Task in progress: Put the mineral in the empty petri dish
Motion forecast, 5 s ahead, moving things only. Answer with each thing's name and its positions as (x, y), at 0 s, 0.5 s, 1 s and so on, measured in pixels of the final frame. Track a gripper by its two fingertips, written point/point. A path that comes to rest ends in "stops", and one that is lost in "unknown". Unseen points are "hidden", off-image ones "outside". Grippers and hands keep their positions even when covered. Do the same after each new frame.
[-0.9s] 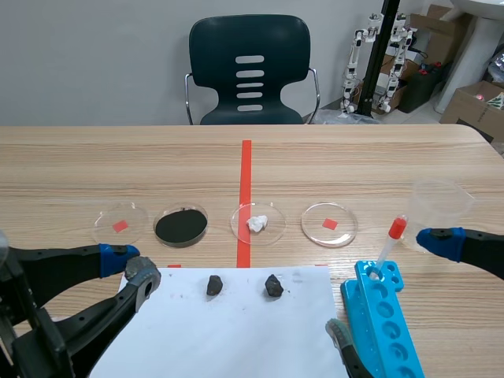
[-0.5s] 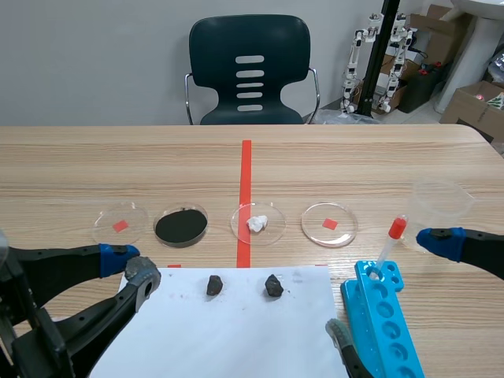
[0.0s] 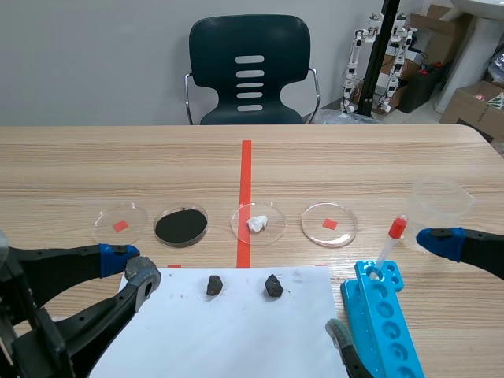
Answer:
small gray mineral: (135, 261) (134, 271) (150, 240) hidden hidden hidden hidden hidden hidden hidden hidden
left gripper: (135, 253)/(142, 264) (135, 263)/(140, 273) (145, 234)/(156, 241) (113, 217)/(127, 220) (102, 214)/(115, 216) (99, 215)/(113, 216) (97, 217)/(113, 218) (95, 219)/(116, 218) (90, 220)/(121, 217) (77, 219)/(134, 214) (72, 216)/(133, 211)

